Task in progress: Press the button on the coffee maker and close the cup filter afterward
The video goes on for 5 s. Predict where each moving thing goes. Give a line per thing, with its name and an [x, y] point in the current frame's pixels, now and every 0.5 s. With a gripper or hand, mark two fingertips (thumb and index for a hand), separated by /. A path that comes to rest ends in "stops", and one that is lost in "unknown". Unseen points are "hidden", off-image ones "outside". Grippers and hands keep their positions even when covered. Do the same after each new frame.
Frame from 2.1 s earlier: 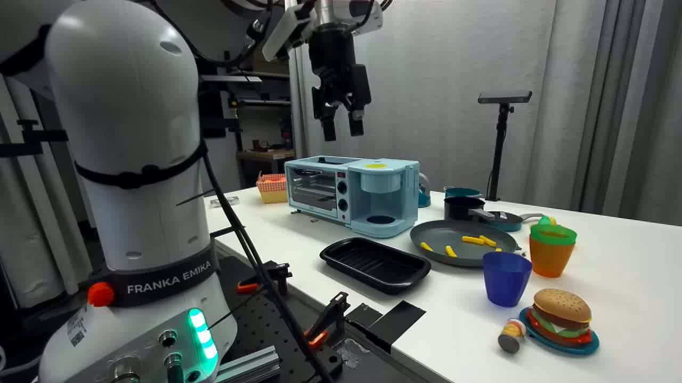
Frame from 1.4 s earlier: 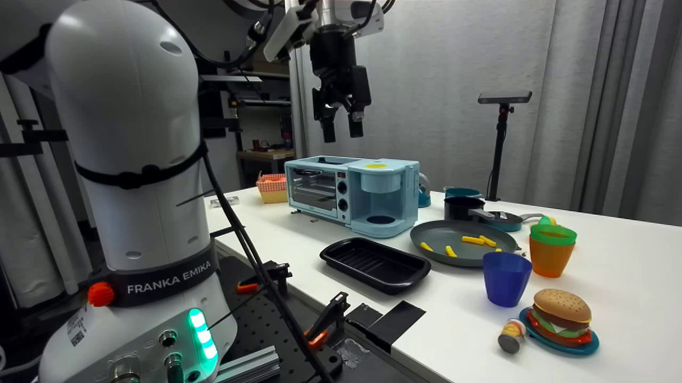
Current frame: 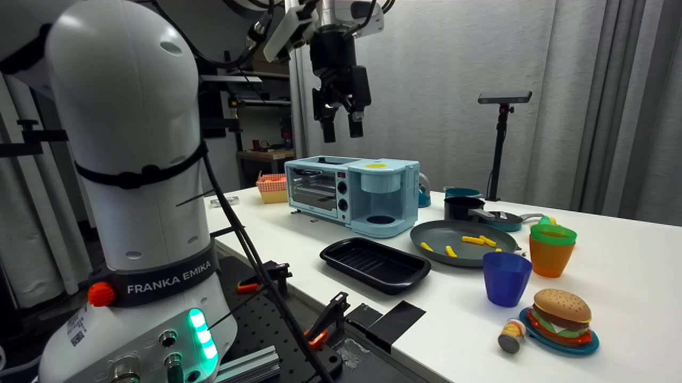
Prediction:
human hand: outside outside outside outside outside outside outside [15, 107]/[26, 114] [19, 111]/[41, 120] [14, 107]/[26, 121] [6, 102]/[5, 120]
gripper: [358, 136]/[333, 142] [362, 131]/[336, 138] [362, 136]/[337, 142] [355, 151]/[338, 154] [344, 158]/[342, 158] [338, 159]/[338, 159] [333, 157]/[333, 157] [333, 156]/[332, 156] [337, 164]/[336, 164] [342, 166]/[341, 166] [347, 162]/[340, 163]

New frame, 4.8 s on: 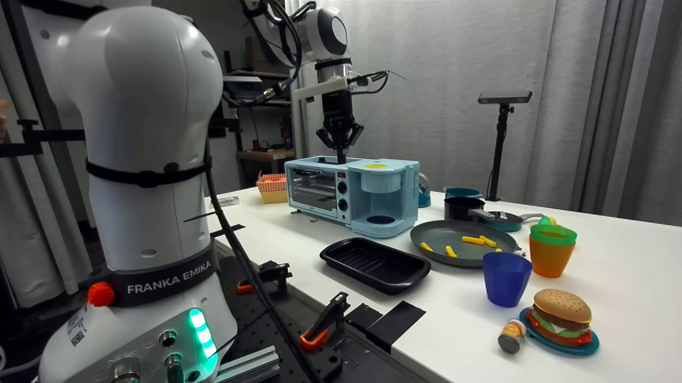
light blue cup filter: [380, 183] [380, 183] [380, 183] [380, 183] [380, 183] [380, 183] [380, 183] [380, 183] [380, 183] [394, 186] [394, 186]
human hand: [6, 102]/[5, 120] outside outside outside outside outside [4, 110]/[2, 124] [7, 116]/[4, 130] [13, 167]/[4, 183] [1, 202]/[0, 207] outside
gripper: [344, 164]/[343, 164] [347, 162]/[339, 163] [345, 165]/[343, 166] [353, 161]/[353, 161] [359, 159]/[359, 159] [366, 157]/[366, 157] [376, 155]/[375, 155] [378, 156]/[377, 156] [376, 161]/[376, 161] stops

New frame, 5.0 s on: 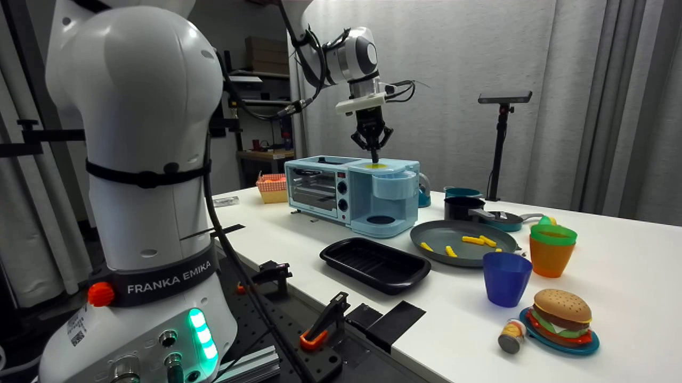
light blue cup filter: [394, 186] [394, 186] [394, 186] [394, 186] [394, 186] [394, 186] [394, 186] [394, 186] [389, 185] [381, 184] [379, 183]
gripper: [376, 162]/[376, 162] [378, 165]/[378, 165] [389, 164]/[388, 164] [399, 157]/[399, 157] [409, 166]/[409, 166] [416, 176]/[416, 176] [422, 186]/[422, 186] [429, 189]/[428, 189] [425, 191]/[424, 191] [407, 189]/[407, 189] [406, 188]/[406, 188]

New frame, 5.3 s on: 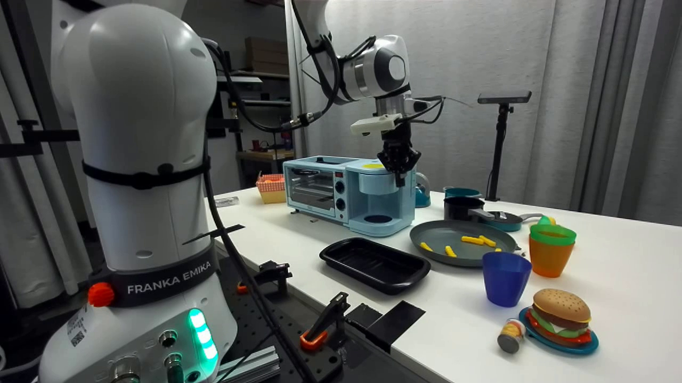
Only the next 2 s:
gripper: [401, 186]/[400, 186] [378, 185]/[378, 185] stops

